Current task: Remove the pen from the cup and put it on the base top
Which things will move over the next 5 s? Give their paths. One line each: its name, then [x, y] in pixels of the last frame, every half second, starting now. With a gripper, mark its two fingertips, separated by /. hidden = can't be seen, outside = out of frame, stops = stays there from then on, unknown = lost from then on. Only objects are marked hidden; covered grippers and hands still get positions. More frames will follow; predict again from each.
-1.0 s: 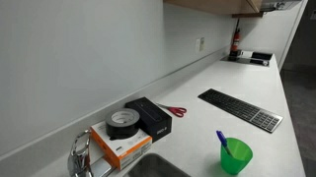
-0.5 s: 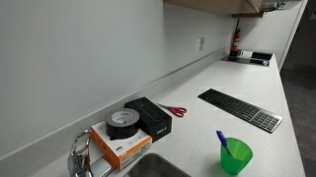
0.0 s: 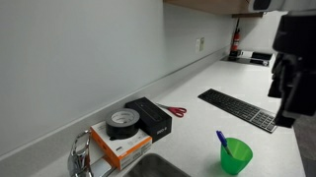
blue-capped pen: [225, 144] [225, 144] [225, 144] [225, 144] [225, 145] [225, 145] [223, 144] [229, 141] [227, 110] [225, 107] [212, 126]
gripper: [274, 96]/[282, 123] [238, 112]/[232, 134] [237, 112]/[230, 134] [232, 120]/[223, 142] [232, 127]/[224, 145] [221, 132]/[219, 137] [216, 132]/[214, 135] [222, 127]/[221, 130] [224, 92]/[222, 94] [222, 89]/[220, 90] [207, 117]/[205, 118]

